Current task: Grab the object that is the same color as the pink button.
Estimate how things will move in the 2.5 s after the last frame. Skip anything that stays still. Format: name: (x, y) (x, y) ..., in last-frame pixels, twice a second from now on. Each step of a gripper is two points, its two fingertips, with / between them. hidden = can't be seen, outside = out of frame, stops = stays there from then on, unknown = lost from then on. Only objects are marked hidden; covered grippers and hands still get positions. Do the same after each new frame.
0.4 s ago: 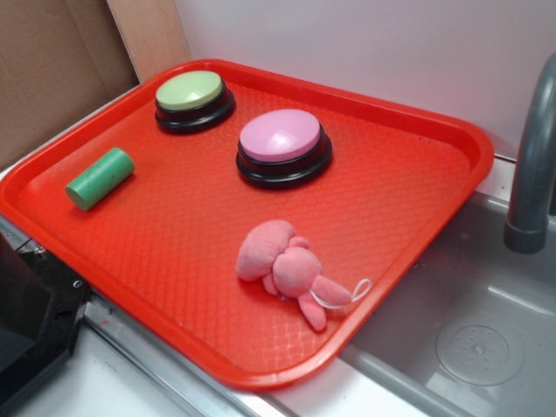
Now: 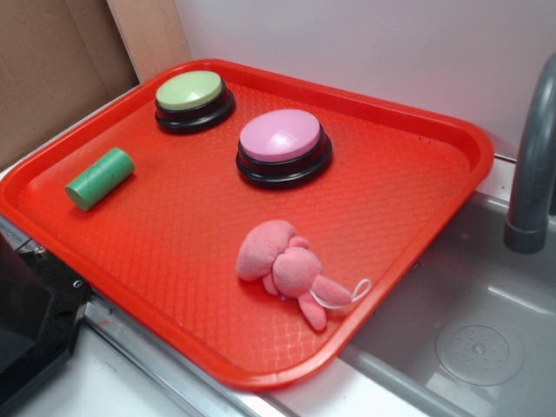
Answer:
pink plush bunny: (288, 268) (288, 268) (288, 268) (288, 268) (277, 260) (262, 238)
black robot gripper: outside outside (170, 159)/(212, 98) (214, 245)/(289, 195) (238, 291)/(312, 244) (240, 286)/(299, 242)

